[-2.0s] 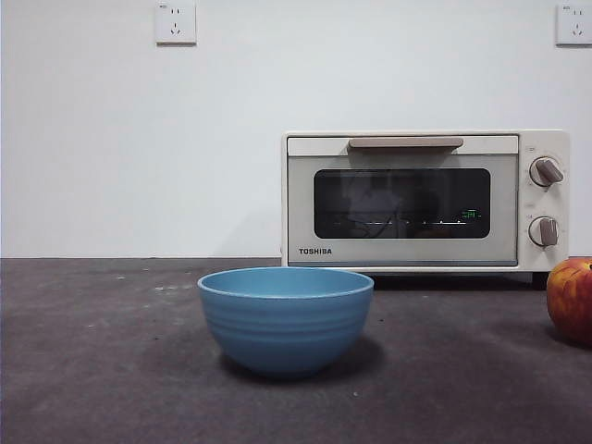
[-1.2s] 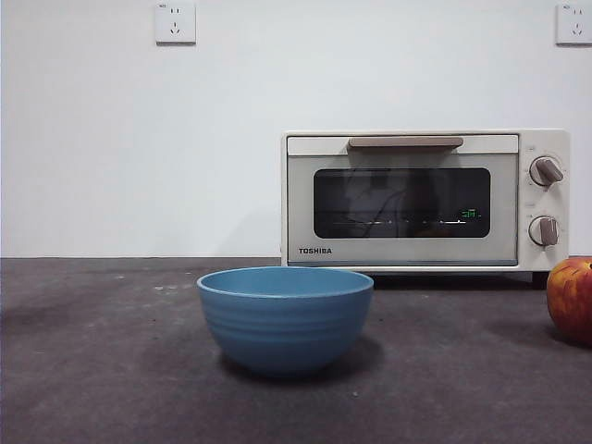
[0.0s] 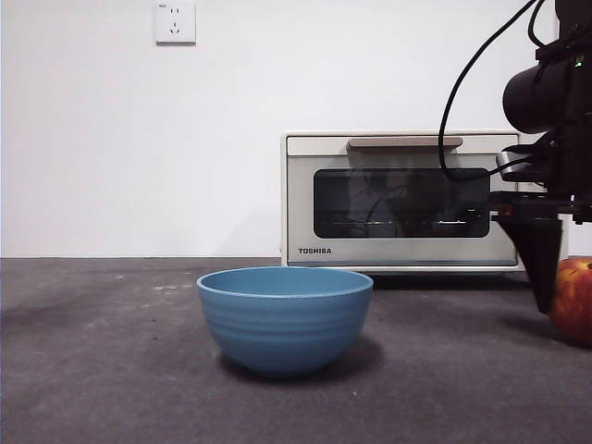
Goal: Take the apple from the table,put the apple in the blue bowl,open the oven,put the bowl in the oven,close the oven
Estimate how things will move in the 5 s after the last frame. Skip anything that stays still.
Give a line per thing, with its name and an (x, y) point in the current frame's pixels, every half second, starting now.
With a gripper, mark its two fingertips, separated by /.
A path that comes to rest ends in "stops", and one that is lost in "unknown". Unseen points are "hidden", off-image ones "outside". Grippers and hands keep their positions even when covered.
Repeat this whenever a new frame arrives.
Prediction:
red apple: (590, 302) (471, 175) (284, 233) (286, 285) (281, 303) stops
left gripper: outside outside outside outside outside (85, 90)/(91, 86) (221, 67)/(225, 63) (317, 98)/(321, 94) (366, 92)/(370, 88) (374, 136)/(378, 132) (376, 139)/(379, 136)
right gripper: (545, 313)/(590, 313) (419, 171)/(517, 170) (229, 235)/(331, 235) (231, 293)/(332, 292) (276, 257)/(367, 256) (405, 120)/(442, 119) outside (586, 108)/(590, 109) (578, 117)/(586, 118) (571, 114)/(577, 115) (571, 114)/(578, 115)

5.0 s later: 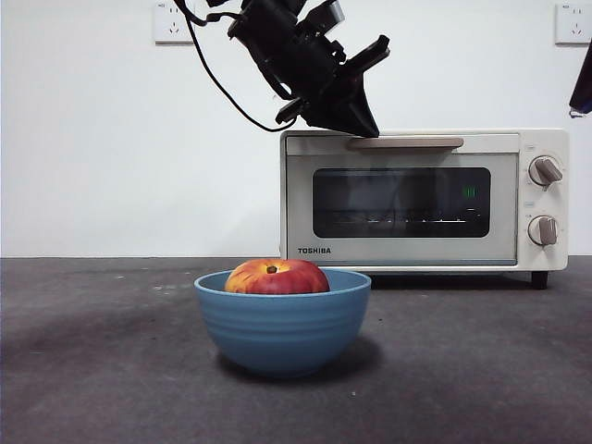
red apple: (278, 303) (278, 303) (278, 303) (278, 303) (278, 303) (278, 303) (278, 303) (278, 303) (299, 279) (363, 204) (404, 179)
blue bowl: (283, 321) (283, 321) (283, 321) (283, 321) (283, 321) (283, 321) (283, 321) (283, 321) (303, 296) (364, 218) (403, 191)
oven door with glass window: (402, 200) (413, 203) (421, 222) (432, 257) (438, 277) stops
left gripper: (375, 139)/(378, 135) (399, 157)/(405, 152) (422, 209)/(428, 205) (428, 262)/(434, 259) (420, 248)/(426, 245) (414, 161)/(421, 157) outside outside outside outside outside
right gripper: (571, 114)/(577, 115) (581, 117)/(588, 117) outside outside outside outside (382, 162)/(400, 169) (341, 283)/(374, 292) (371, 287)/(381, 292) (421, 215)/(426, 220) (450, 197)/(453, 201)

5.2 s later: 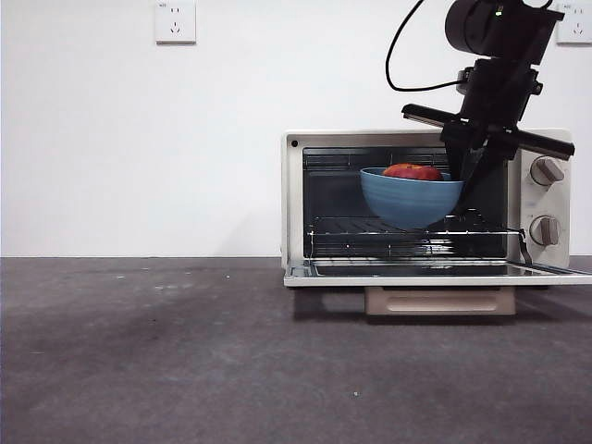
red apple: (413, 188) (432, 190) stops
blue bowl: (411, 198) (431, 199) stops
left gripper: outside outside outside outside outside (217, 110)/(223, 106) (259, 241)/(265, 236) (270, 288)/(275, 283) (276, 298)/(279, 293) (280, 298)/(285, 294) (286, 296)/(290, 292)
right gripper: (454, 210)/(458, 215) (470, 205)/(476, 210) (464, 191)/(489, 196) (479, 117)/(505, 122) (495, 33)/(518, 39) outside outside outside outside outside outside

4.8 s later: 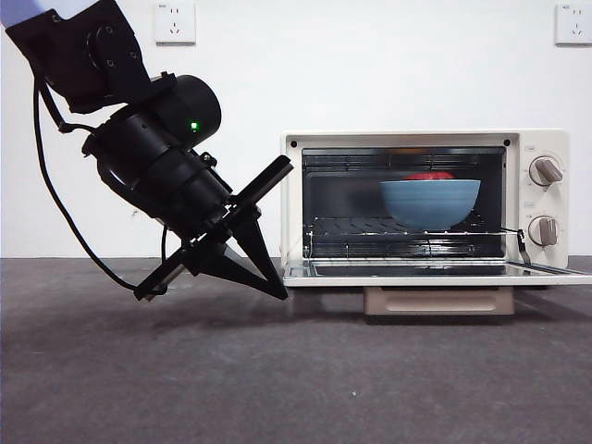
blue bowl: (430, 204) (430, 201) (426, 192) (418, 189) (413, 195) stops
oven door with glass window: (438, 277) (437, 267) (428, 234) (415, 206) (405, 200) stops
left gripper: (283, 300)/(288, 296) (292, 289)/(295, 285) (305, 250)/(309, 246) (312, 183)/(316, 180) (311, 124)/(313, 121) (315, 102)/(318, 99) outside outside outside outside outside

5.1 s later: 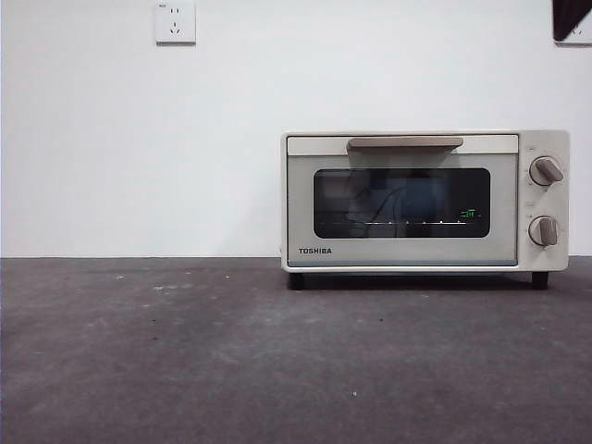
right gripper: (555, 39)/(561, 42) (530, 25)/(536, 28) (530, 25)/(536, 28) (530, 25)/(536, 28) outside outside outside outside outside outside outside

